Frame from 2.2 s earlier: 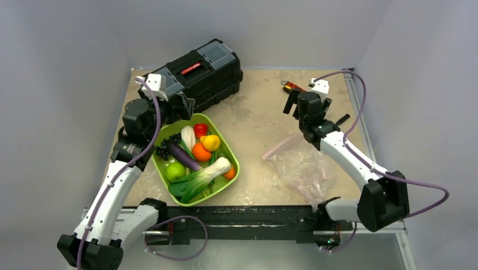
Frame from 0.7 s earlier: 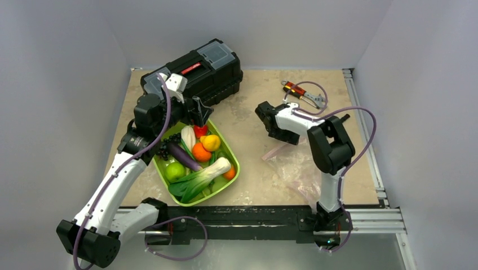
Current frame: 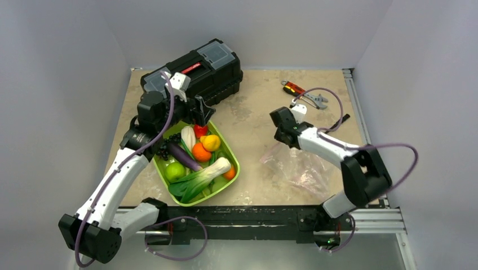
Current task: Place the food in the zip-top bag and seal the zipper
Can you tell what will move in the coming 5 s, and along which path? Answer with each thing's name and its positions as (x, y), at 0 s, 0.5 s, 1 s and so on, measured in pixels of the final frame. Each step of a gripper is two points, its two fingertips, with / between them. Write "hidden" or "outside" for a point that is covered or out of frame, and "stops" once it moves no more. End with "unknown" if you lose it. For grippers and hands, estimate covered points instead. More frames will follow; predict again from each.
clear zip-top bag: (300, 167) (283, 145) (276, 142) (271, 139) (266, 137) (263, 135) (262, 131) (262, 131) (263, 128) (267, 125) (269, 127)
robot's left gripper: (195, 101)/(215, 109) (212, 106)/(228, 111) (228, 123)/(239, 124) (242, 133)/(247, 134) (241, 132)/(242, 132) (240, 130)/(241, 130) (241, 130)/(241, 130) (241, 129)/(242, 129) (239, 127)/(239, 127) (236, 126)/(244, 127) (208, 123)/(226, 131)
robot's right gripper: (282, 136)/(283, 136) (257, 126)/(257, 126) (251, 125)/(251, 125) (249, 122)/(249, 122) (245, 121)/(253, 120) (236, 135)/(248, 133) (241, 134)/(249, 133) (242, 129)/(250, 128) (275, 123)/(276, 123) (268, 123)/(269, 123) (263, 124)/(263, 124)

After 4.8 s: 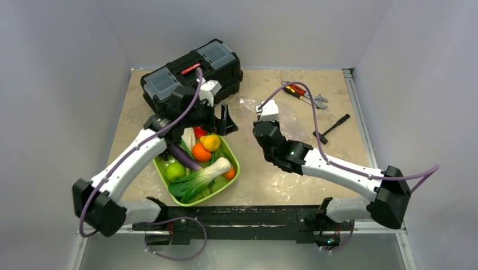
clear zip-top bag: (270, 125) (267, 130) (266, 131) (266, 131) (264, 132) (263, 133) (263, 134) (266, 137) (269, 140) stops
green and white bok choy: (199, 180) (199, 180) (199, 180) (199, 180) (206, 179) (214, 178) (235, 176) (245, 172) (248, 169) (244, 174) (247, 172)
robot's left gripper: (220, 122)/(237, 128) (193, 150)/(213, 159) (199, 165)/(216, 178) (208, 168)/(216, 173) (207, 165)/(209, 166) (220, 159)/(223, 161) (243, 159)/(247, 158) (247, 147)/(250, 145) (251, 149)/(254, 147) (244, 156)/(247, 155) (245, 154)/(249, 151)
robot's right gripper: (265, 123)/(265, 123) (260, 127)/(260, 127) (261, 127)/(262, 127) (262, 128)/(263, 128) (261, 129)/(261, 129) (258, 131)/(258, 130) (258, 129)/(258, 129) (256, 131)/(257, 131) (252, 135)/(253, 134) (250, 135)/(251, 135) (245, 138)/(246, 137)

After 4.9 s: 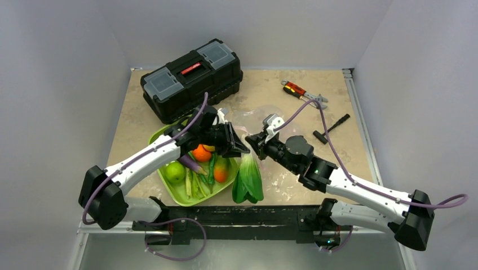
clear zip-top bag: (266, 141) (261, 142) (260, 145) (260, 148) (260, 150) (260, 150) (259, 150) (260, 152) (263, 150) (263, 144) (262, 137)
green and white bok choy: (247, 172) (248, 166) (242, 161) (239, 167) (237, 172) (236, 173) (236, 173) (237, 175) (240, 178) (242, 172) (243, 163)
robot's left gripper: (245, 154)/(248, 152) (241, 148)/(245, 145) (232, 145)/(238, 141) (226, 144)/(238, 136) (221, 148)/(230, 146) (232, 141)/(236, 141) (233, 140)/(234, 140) (230, 144)/(230, 143) (230, 145)/(231, 145) (230, 148)/(230, 148) (232, 137)/(233, 137)
robot's right gripper: (245, 138)/(246, 137) (243, 140)/(243, 140) (236, 143)/(237, 143) (243, 137)/(243, 137) (242, 140)/(242, 140) (243, 139)/(243, 139) (244, 139)/(245, 139) (243, 144)/(261, 144) (230, 177)/(253, 178) (242, 179)/(246, 180) (242, 167)/(244, 166)

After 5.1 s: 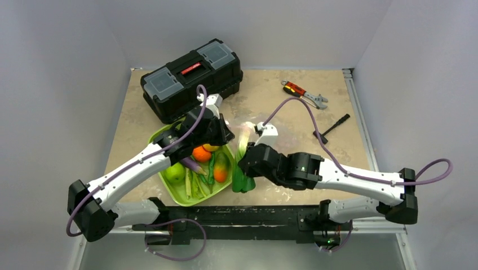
clear zip-top bag: (261, 136) (252, 127) (244, 120) (235, 115) (230, 111) (226, 109) (227, 114) (237, 122) (239, 125) stops
green and white bok choy: (243, 161) (250, 150) (253, 144) (252, 143) (251, 138) (249, 128) (246, 136) (244, 145) (242, 145) (238, 142) (236, 141)
robot's left gripper: (233, 136)/(234, 136) (232, 121)/(233, 121) (232, 128)/(233, 128) (238, 131)/(238, 131) (243, 132)/(243, 132) (249, 137)/(249, 137) (245, 142)/(246, 142) (245, 134)/(246, 135) (246, 135)/(247, 135) (242, 131)/(243, 131) (232, 128)/(242, 133)
robot's right gripper: (241, 162)/(243, 162) (253, 139)/(255, 139) (251, 147)/(253, 146) (247, 149)/(249, 148) (249, 143)/(251, 142) (245, 132)/(247, 131) (240, 138)/(254, 131) (243, 152)/(261, 142) (250, 152)/(261, 148) (247, 141)/(247, 141) (247, 139)/(248, 138)

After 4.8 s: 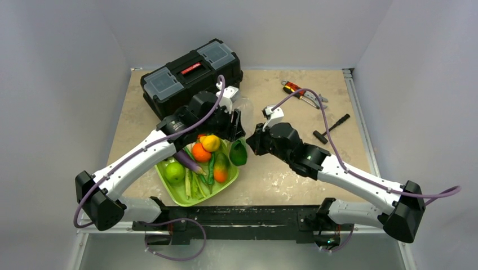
clear zip-top bag: (237, 126) (236, 128) (236, 130) (238, 133) (250, 138) (253, 140) (254, 138) (255, 136) (255, 136) (257, 130) (261, 123)
green and white bok choy: (236, 141) (235, 142) (235, 144) (237, 146) (246, 153) (247, 155) (249, 153) (251, 150) (251, 149) (252, 146) (255, 139)
robot's left gripper: (235, 129)/(245, 134) (220, 128)/(235, 133) (228, 132)/(236, 136) (232, 134)/(233, 134) (256, 147)/(256, 147) (258, 148)/(258, 148) (259, 146)/(259, 146) (258, 144)/(258, 144) (258, 146)/(258, 146) (260, 144)/(260, 144) (262, 145)/(262, 145)
robot's right gripper: (247, 140)/(248, 140) (248, 135)/(248, 135) (246, 135)/(247, 135) (247, 137)/(250, 137) (265, 149)/(276, 147) (252, 166)/(256, 165) (252, 153)/(257, 153) (253, 148)/(263, 148) (246, 157)/(262, 155) (251, 153)/(251, 153) (256, 143)/(257, 143)

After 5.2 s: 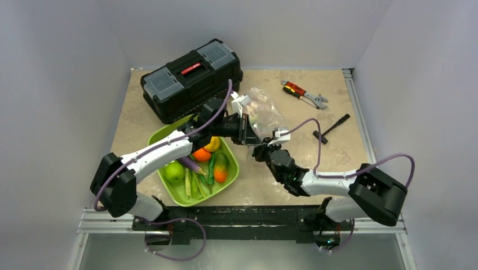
clear zip-top bag: (262, 121) (257, 130) (264, 142) (262, 137) (263, 139) (259, 139) (257, 139) (259, 134) (262, 128) (269, 126) (264, 144)
green and white bok choy: (256, 136) (256, 142) (261, 153) (259, 150) (257, 151) (252, 154) (250, 154) (253, 147) (257, 138) (268, 134) (268, 153)
robot's left gripper: (263, 143)/(263, 143) (259, 142)/(259, 142) (260, 149)/(261, 149) (259, 143)/(260, 143) (257, 142)/(258, 142) (255, 144)/(256, 144) (255, 144)/(256, 144) (230, 126)/(244, 132) (194, 138)/(212, 142) (182, 148)/(202, 151) (184, 171)/(203, 171)
robot's right gripper: (254, 141)/(254, 141) (251, 148)/(263, 148) (253, 161)/(270, 158) (252, 148)/(264, 146) (248, 148)/(260, 146) (252, 149)/(266, 144) (259, 157)/(266, 155) (250, 125)/(250, 125) (246, 124)/(247, 124) (288, 118)/(289, 118) (254, 149)/(254, 149)

